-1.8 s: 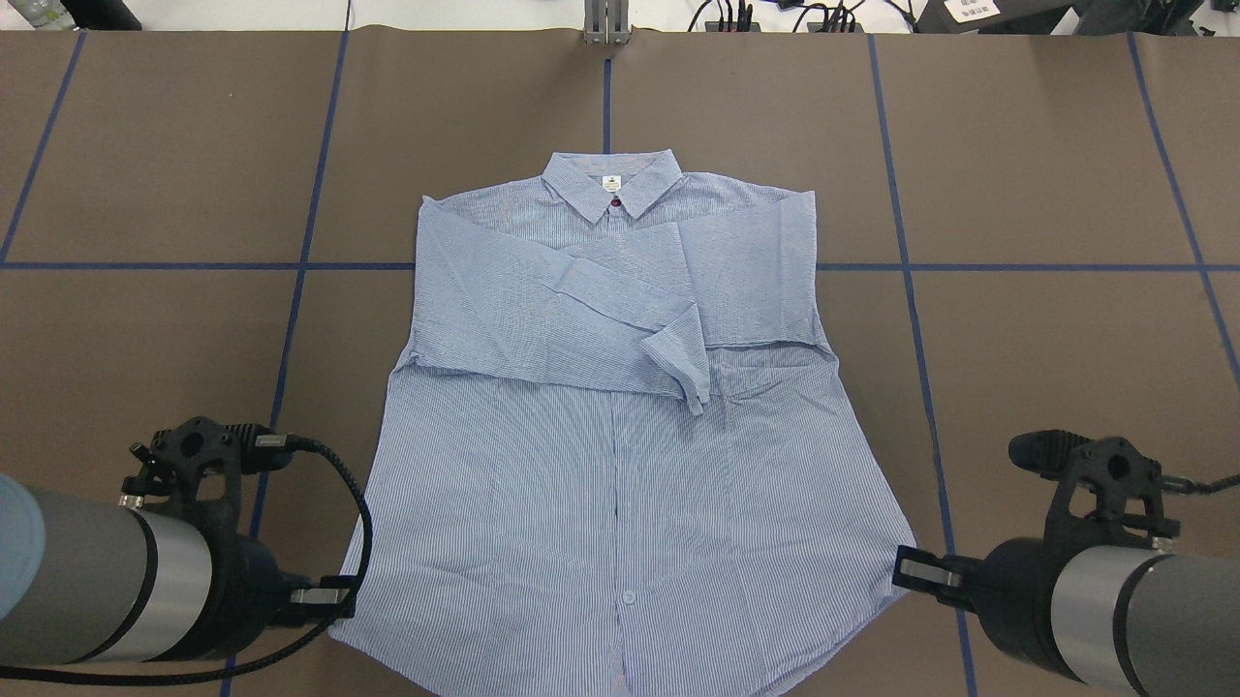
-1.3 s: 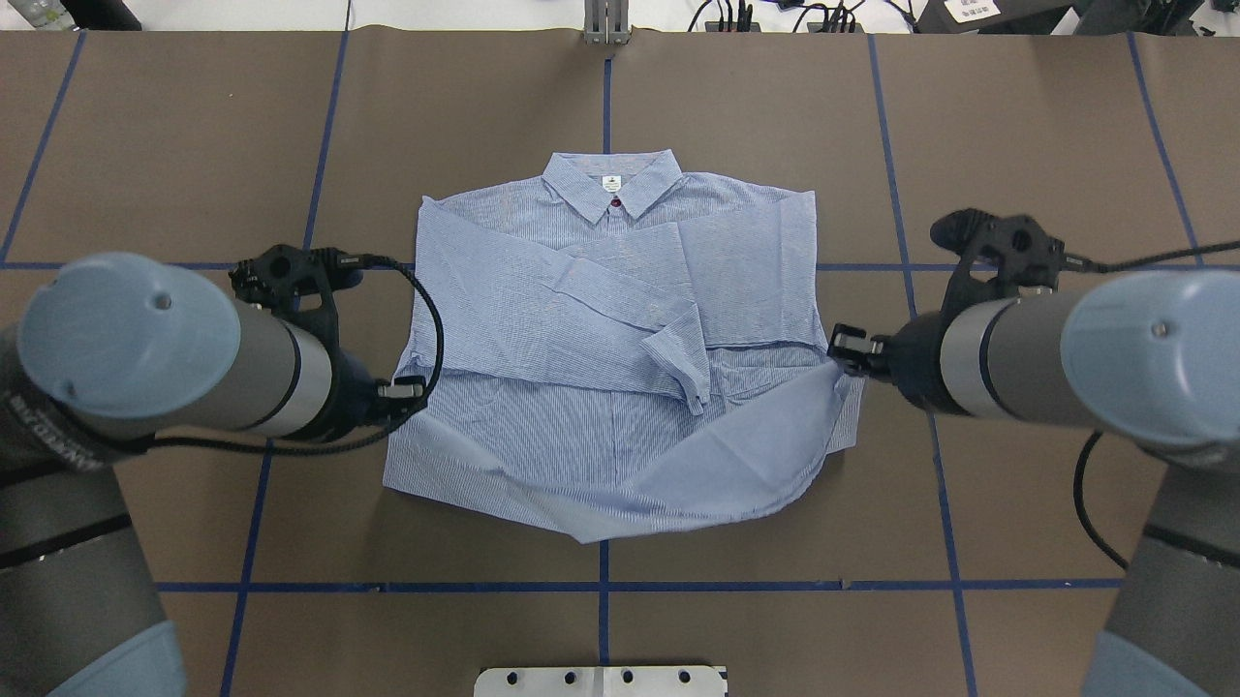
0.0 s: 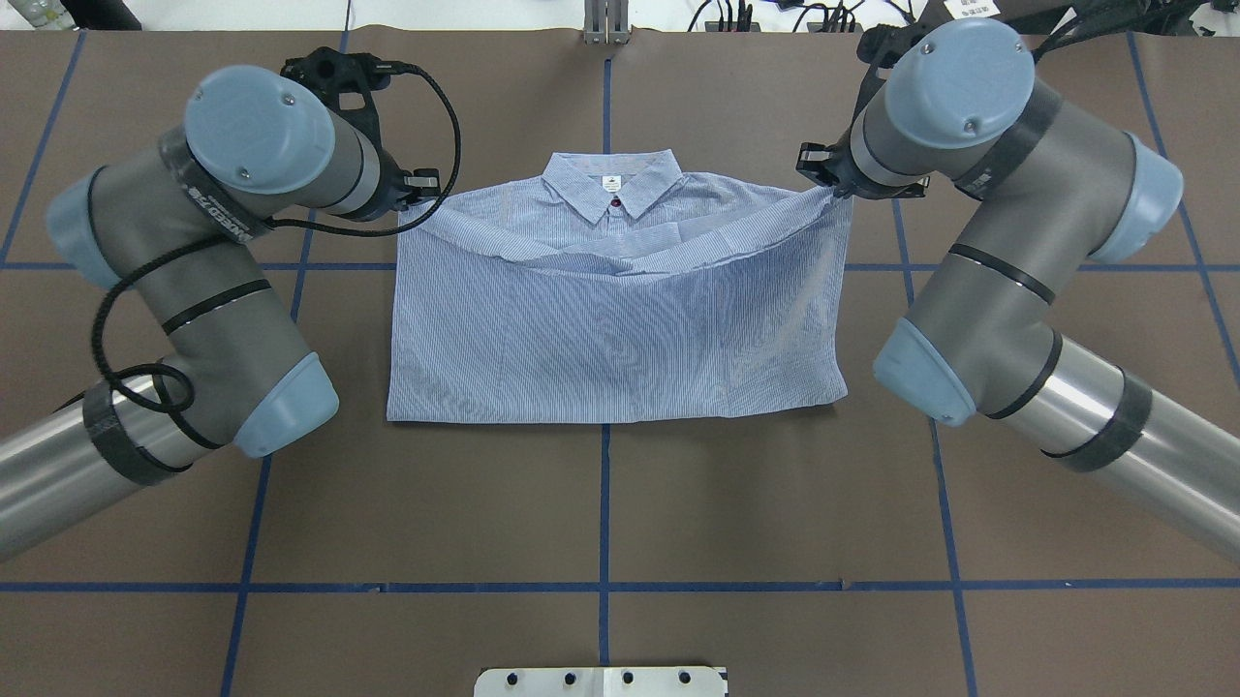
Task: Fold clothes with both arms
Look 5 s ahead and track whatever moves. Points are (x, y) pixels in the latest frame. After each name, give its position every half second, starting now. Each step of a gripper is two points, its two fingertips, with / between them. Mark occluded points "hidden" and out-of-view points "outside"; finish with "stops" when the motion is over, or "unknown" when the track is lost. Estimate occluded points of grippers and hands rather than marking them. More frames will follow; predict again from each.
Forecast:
light blue striped shirt: (618, 300) (616, 297) (616, 296) (616, 296) (616, 296) (616, 296) (616, 296) (616, 296) (610, 296) (595, 296) (570, 286)
robot's left gripper: (402, 201)/(403, 201) (411, 207)/(412, 207) (409, 194)/(423, 194) (358, 217)/(418, 221) (371, 336)/(435, 344) (381, 367)/(437, 374) (393, 383)/(438, 389) (396, 387)/(437, 393) (416, 391)/(418, 391) (378, 379)/(379, 379) (330, 268)/(330, 268)
robot's right gripper: (835, 191)/(836, 191) (823, 207)/(825, 207) (801, 202)/(815, 205) (803, 174)/(862, 183) (812, 172)/(881, 181) stops

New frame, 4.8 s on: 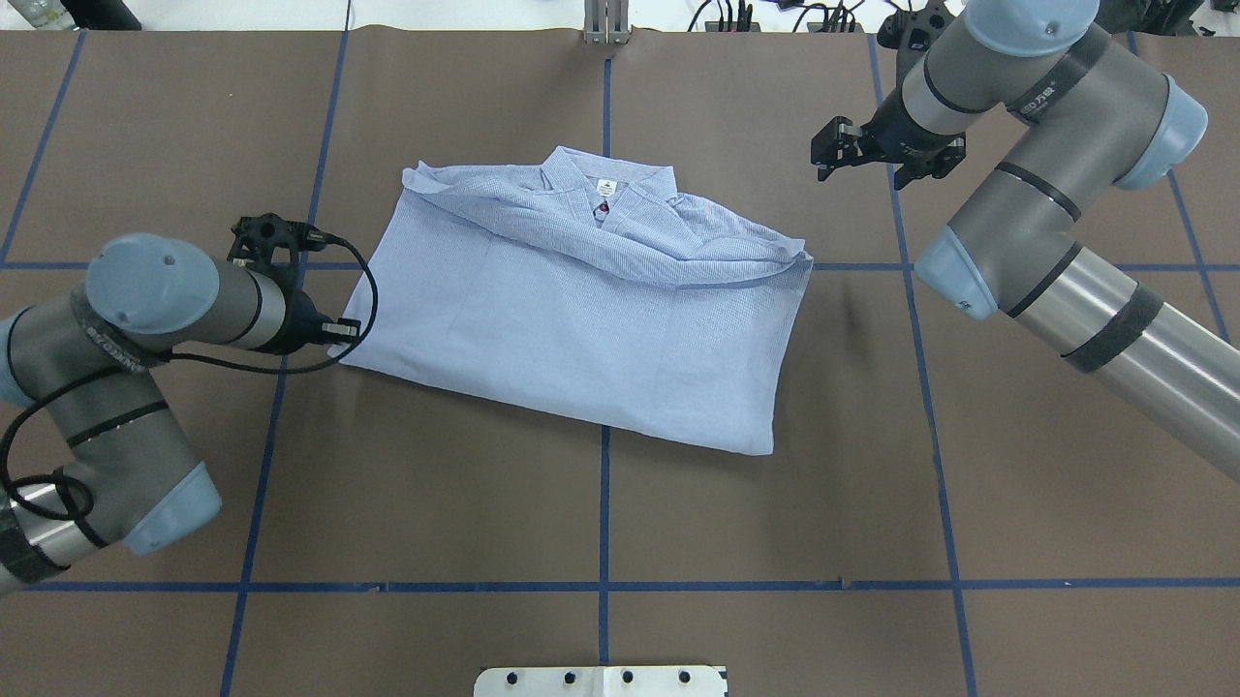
light blue striped shirt: (587, 296) (552, 276) (542, 264) stops
robot's left gripper: (345, 335)/(345, 335) (334, 197)/(335, 197) (364, 122)/(366, 122) (329, 131)/(384, 139) (313, 147)/(377, 155) (307, 159)/(370, 167) stops
robot's right gripper: (817, 177)/(886, 186) (816, 176)/(885, 185) (809, 180)/(878, 189) (734, 223)/(802, 240) (698, 280)/(756, 310) (697, 312)/(743, 344) (698, 339)/(733, 362) (703, 343)/(732, 362) (715, 348)/(724, 354) (719, 346)/(719, 346) (727, 350)/(727, 351)

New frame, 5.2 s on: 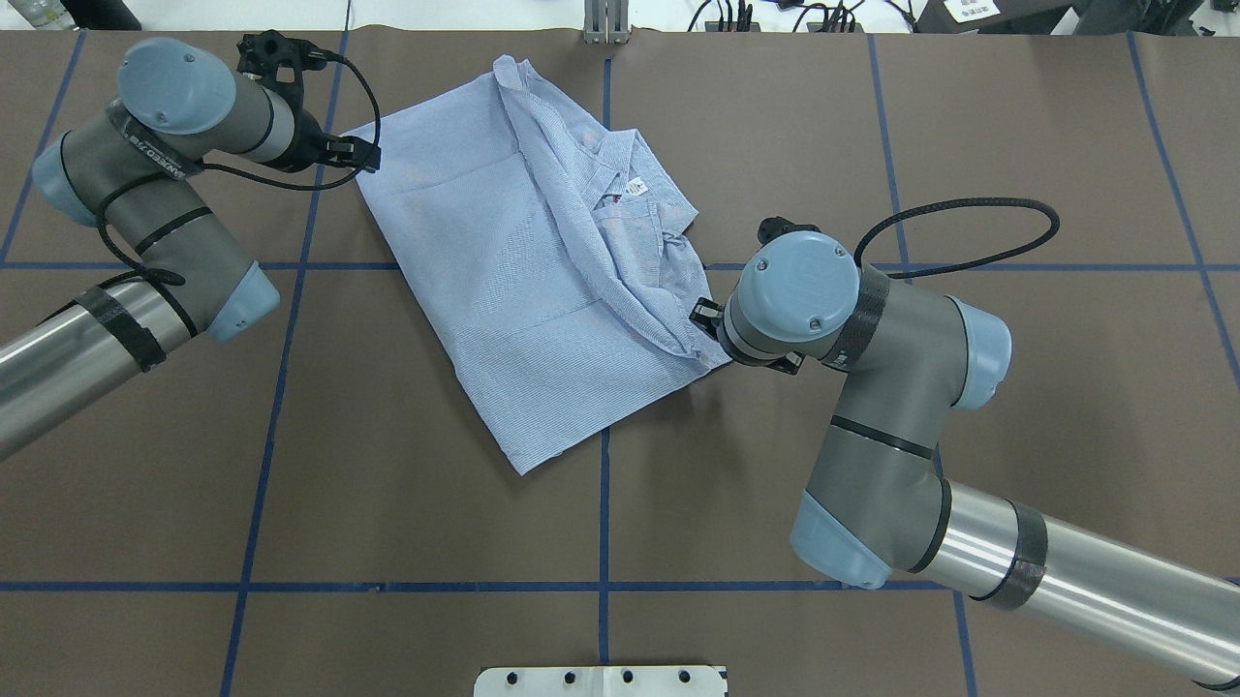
light blue striped shirt: (539, 259) (539, 259) (539, 259) (539, 259) (539, 260) (537, 264) (542, 285) (550, 313) stops
robot's left gripper: (309, 158)/(373, 166) (309, 158)/(372, 166) (304, 162)/(368, 170) (303, 163)/(367, 171) (304, 163)/(367, 171) (305, 162)/(368, 170) (316, 175)/(379, 180) (369, 289)/(432, 282) (382, 424)/(446, 410) (400, 480)/(463, 460) (409, 514)/(473, 495)
robot's right gripper: (728, 348)/(729, 348) (705, 324)/(738, 345) (705, 326)/(737, 349) (704, 332)/(735, 354) (703, 337)/(727, 354) (704, 348)/(705, 349) (682, 409)/(684, 410) (666, 455)/(667, 457) stops

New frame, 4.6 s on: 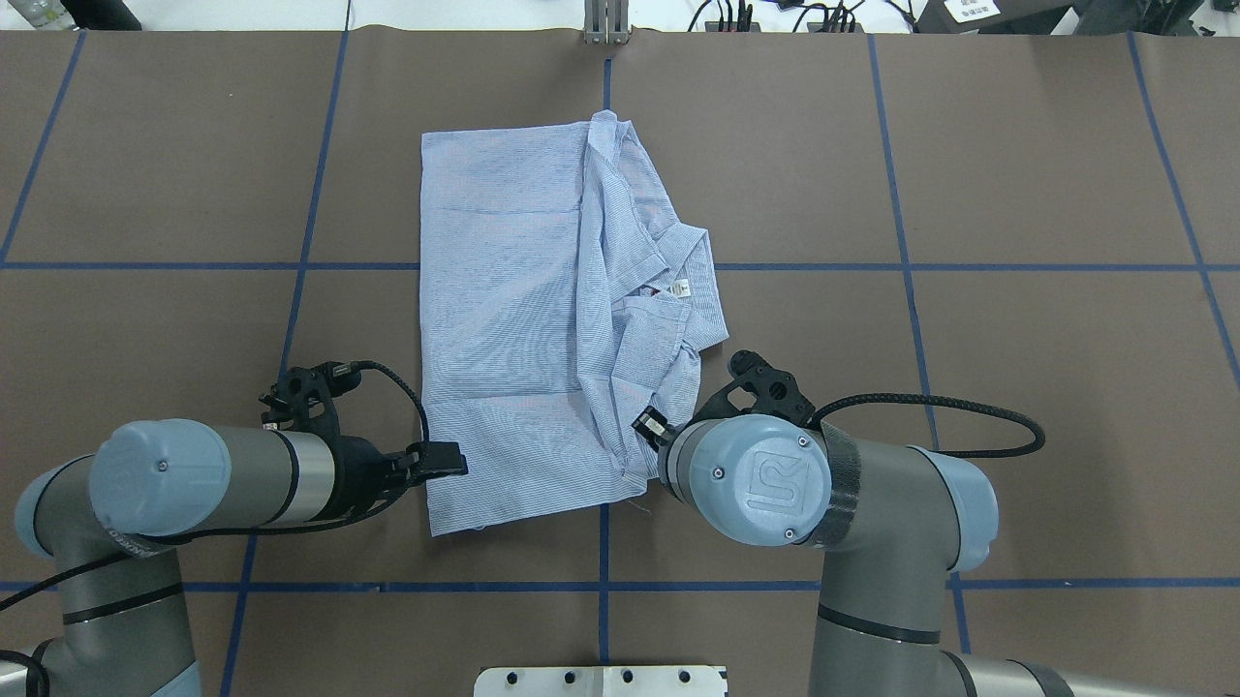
light blue striped shirt: (552, 321) (552, 321) (552, 321) (552, 321) (557, 323) (570, 330) (591, 343) (611, 357) (623, 353) (610, 324) (608, 296)
robot's left gripper: (401, 487)/(465, 466) (410, 518)/(474, 499) (424, 522)/(470, 509) (445, 521)/(462, 516) (450, 520)/(458, 518) (463, 521)/(464, 521) (468, 554)/(469, 554) (487, 481)/(487, 480) (497, 302)/(498, 301) (518, 236)/(519, 236) (504, 215)/(505, 215)
robot's right gripper: (666, 456)/(668, 458) (667, 455)/(668, 457) (666, 454)/(668, 456) (666, 453)/(668, 454) (669, 453)/(671, 454) (692, 482)/(694, 483) (722, 538)/(724, 539) (729, 461)/(731, 463) (720, 321)/(722, 322) (704, 255)/(705, 256) (711, 241)/(713, 242)

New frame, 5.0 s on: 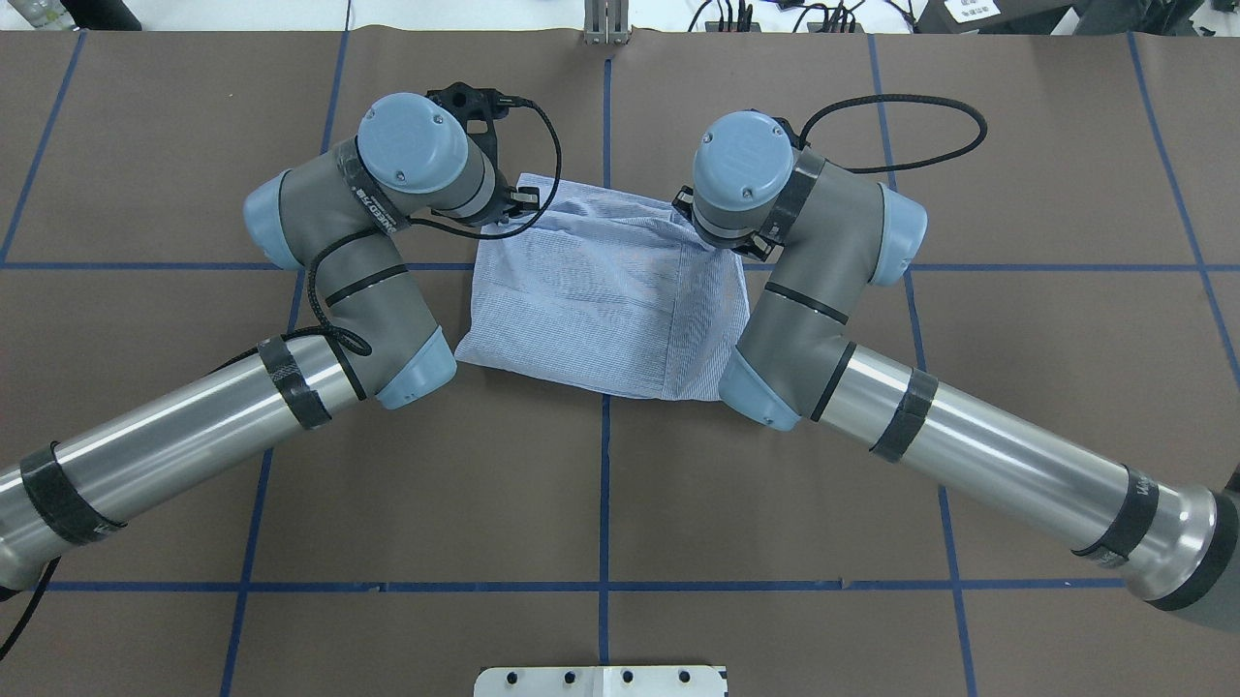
robot's left gripper: (503, 214)/(504, 214) (467, 188)/(506, 188) (318, 169)/(392, 188) (64, 122)/(141, 165) outside outside outside outside stops
robot's right gripper: (712, 239)/(715, 241) (724, 196)/(752, 209) (829, 138)/(907, 147) (1061, 162)/(1141, 147) outside outside outside outside stops

